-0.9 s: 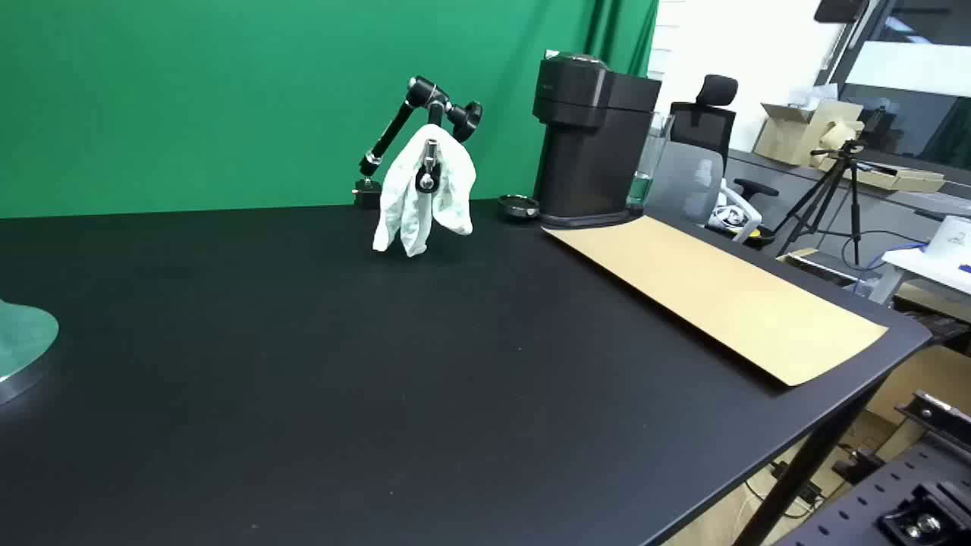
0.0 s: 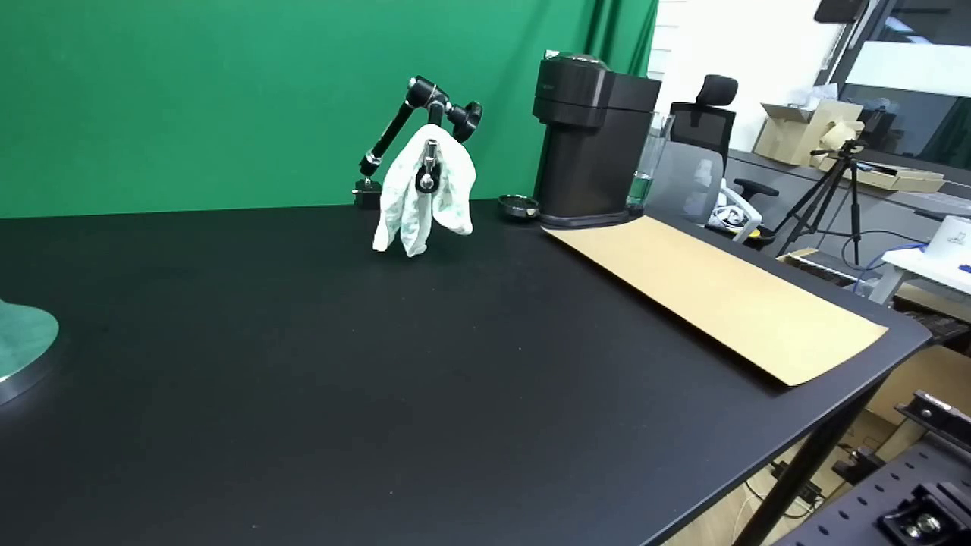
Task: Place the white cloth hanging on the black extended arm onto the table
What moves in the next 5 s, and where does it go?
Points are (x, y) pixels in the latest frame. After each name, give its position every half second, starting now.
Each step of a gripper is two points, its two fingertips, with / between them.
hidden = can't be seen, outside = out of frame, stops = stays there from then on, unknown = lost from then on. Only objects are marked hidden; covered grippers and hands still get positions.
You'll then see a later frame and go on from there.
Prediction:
white patterned cloth: (425, 188) (425, 188) (425, 188) (425, 188) (425, 188) (425, 188) (425, 188) (425, 188) (427, 187) (446, 181) (490, 169)
gripper: (833, 15)/outside (758, 33)/outside (615, 92)/(559, 81) (569, 96)/(513, 86) (563, 109)/(503, 102) (531, 109)/(469, 105) (495, 131)/(432, 125) (462, 153)/(426, 150) (449, 149)/(447, 149) (462, 130)/(461, 130) (519, 84)/(518, 83)

